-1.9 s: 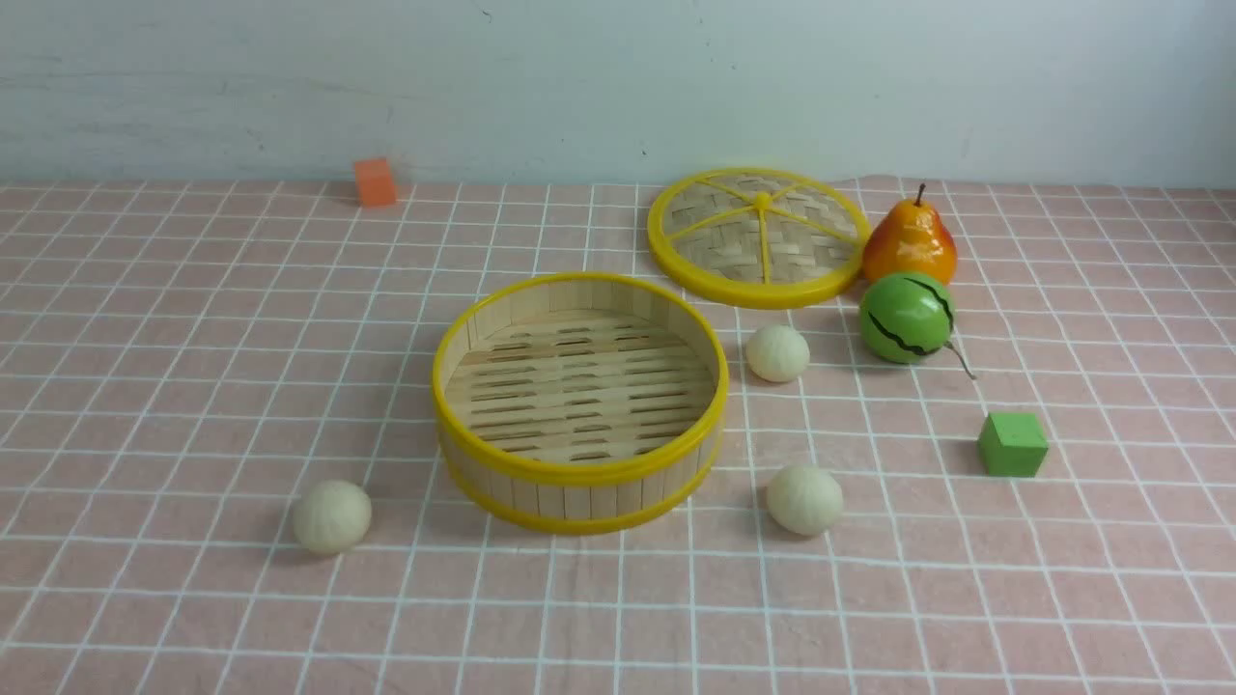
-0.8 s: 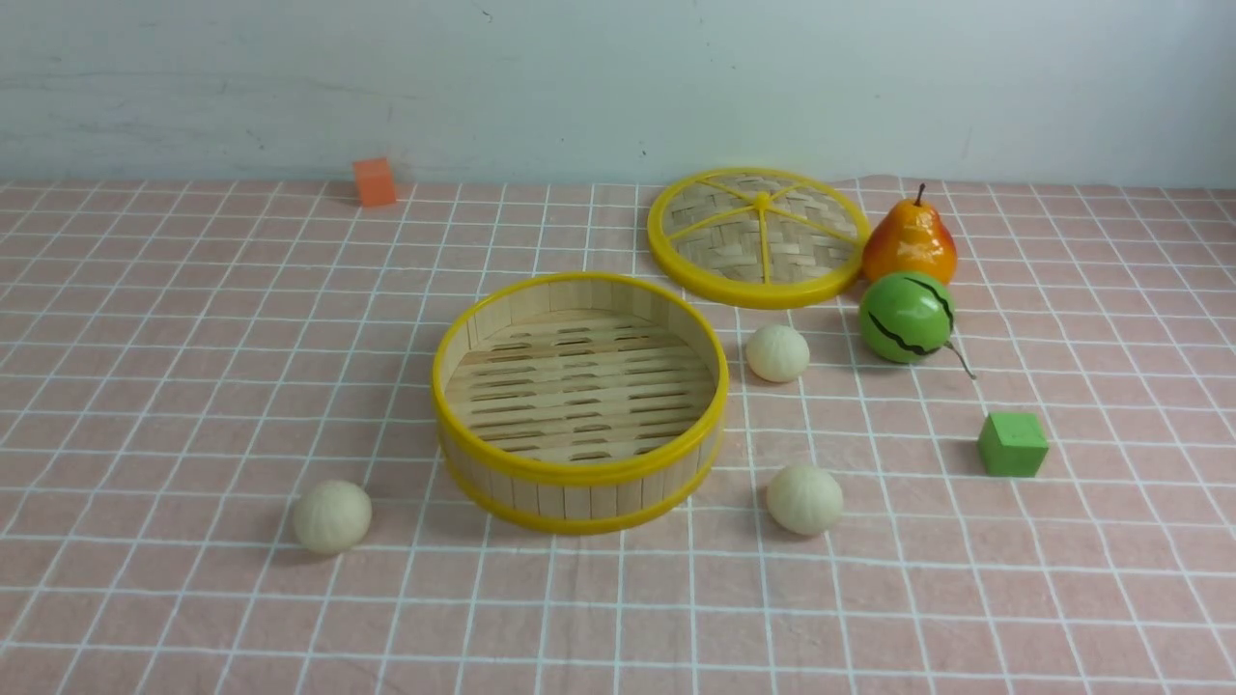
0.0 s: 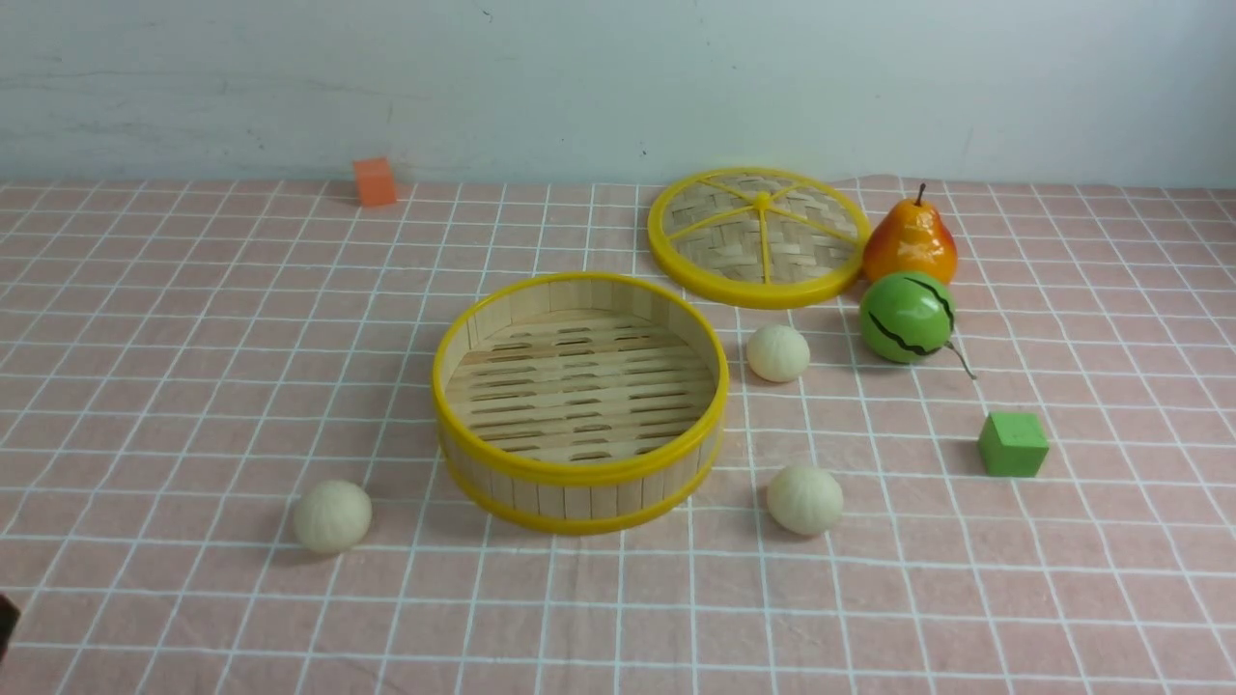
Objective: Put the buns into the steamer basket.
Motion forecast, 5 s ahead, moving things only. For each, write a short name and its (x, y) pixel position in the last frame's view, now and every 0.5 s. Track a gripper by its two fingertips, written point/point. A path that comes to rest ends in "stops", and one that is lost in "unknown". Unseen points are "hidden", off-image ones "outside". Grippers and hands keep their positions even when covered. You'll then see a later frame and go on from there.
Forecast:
white bun: (332, 515) (332, 515) (332, 515) (332, 515) (332, 515) (353, 492) (512, 328) (519, 378) (521, 398) stops
white bun: (805, 498) (805, 498) (805, 498) (805, 498) (805, 498) (805, 498) (805, 498) (805, 498) (805, 498) (805, 502) (745, 311)
robot's left gripper: outside outside (192, 273)/(192, 273) (328, 427)/(333, 426) (308, 497)/(377, 486) (360, 471)/(361, 471) (527, 311)/(529, 311) (495, 328)/(575, 330) (244, 183)/(304, 182) outside outside
robot's right gripper: outside outside outside (1034, 614)/(1036, 613) (1026, 611)/(1030, 609) (1021, 603)/(1027, 600) (1016, 592)/(1022, 589) (1001, 556)/(1016, 550) (793, 482)/(855, 452) (780, 503)/(811, 486) (735, 300)/(740, 297)

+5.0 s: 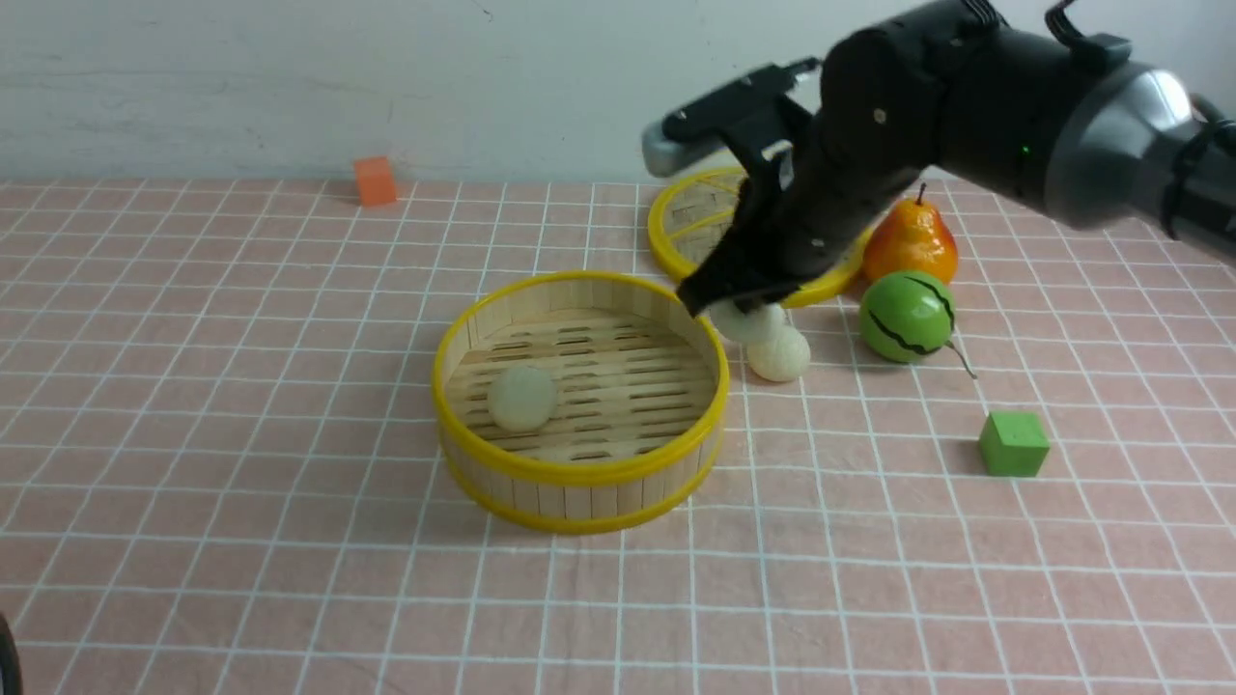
white bun: (745, 311) (633, 347) (629, 344) (626, 342) (626, 342) hidden hidden (626, 342) stops
white bun: (778, 353) (778, 353) (778, 353) (778, 354) (778, 355) (727, 376) (643, 412) (627, 414) stops
robot's right gripper: (735, 300)/(740, 297) (617, 342)/(625, 334) (625, 222)/(695, 168) (787, 337)/(850, 320) (757, 338)/(807, 325) (785, 304)/(789, 303) (619, 401)/(622, 398) (577, 350)/(637, 307) (926, 46)/(962, 24) (981, 595)/(982, 594) outside

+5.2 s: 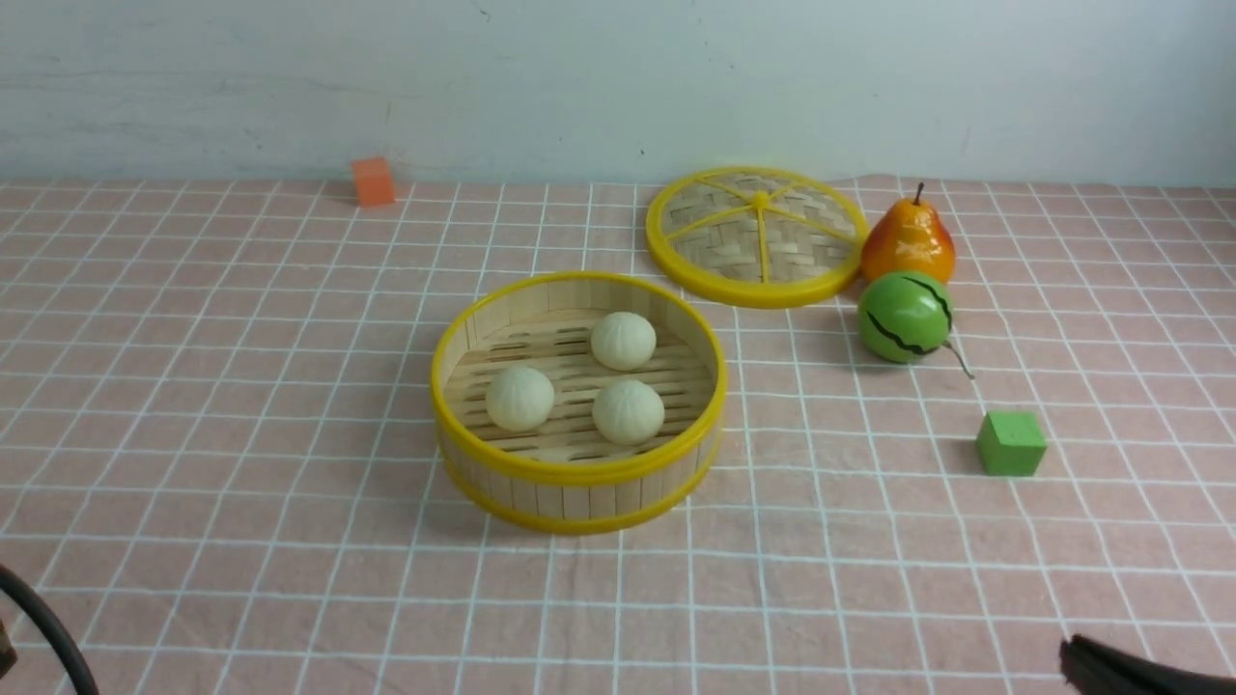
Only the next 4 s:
robot's right gripper: (1059, 670)/(1062, 668) outside outside outside outside stops

